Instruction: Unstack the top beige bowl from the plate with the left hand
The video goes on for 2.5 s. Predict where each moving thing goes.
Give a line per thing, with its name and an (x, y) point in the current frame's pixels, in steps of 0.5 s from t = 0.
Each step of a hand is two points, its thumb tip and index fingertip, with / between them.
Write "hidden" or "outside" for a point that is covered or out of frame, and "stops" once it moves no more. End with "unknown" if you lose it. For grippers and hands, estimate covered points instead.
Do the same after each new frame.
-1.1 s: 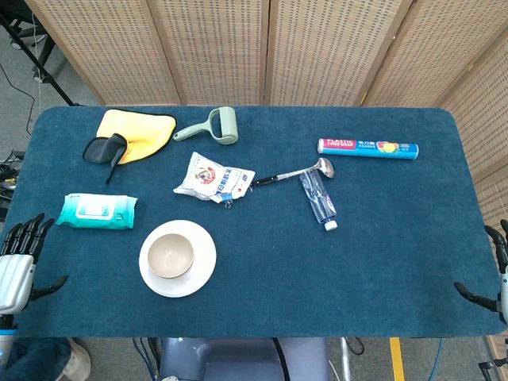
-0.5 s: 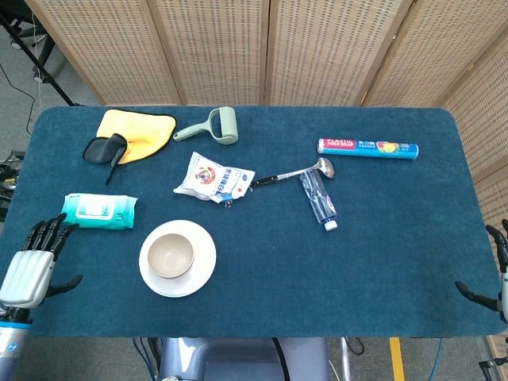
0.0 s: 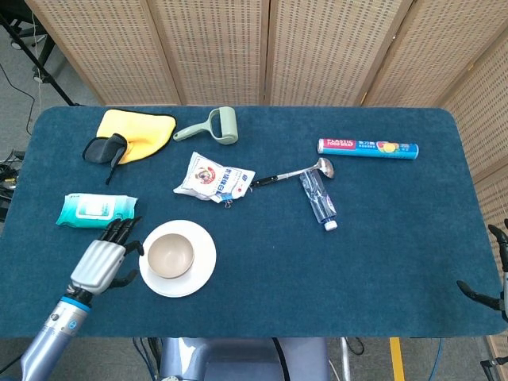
beige bowl: (171, 256) (171, 256) (173, 256) (170, 252) (141, 244) (110, 254)
left robot hand: (137, 271)/(142, 254) (150, 279)/(155, 264) (162, 280)/(166, 270) (157, 274)/(158, 270) (127, 269)/(128, 265) (101, 278)/(100, 272)

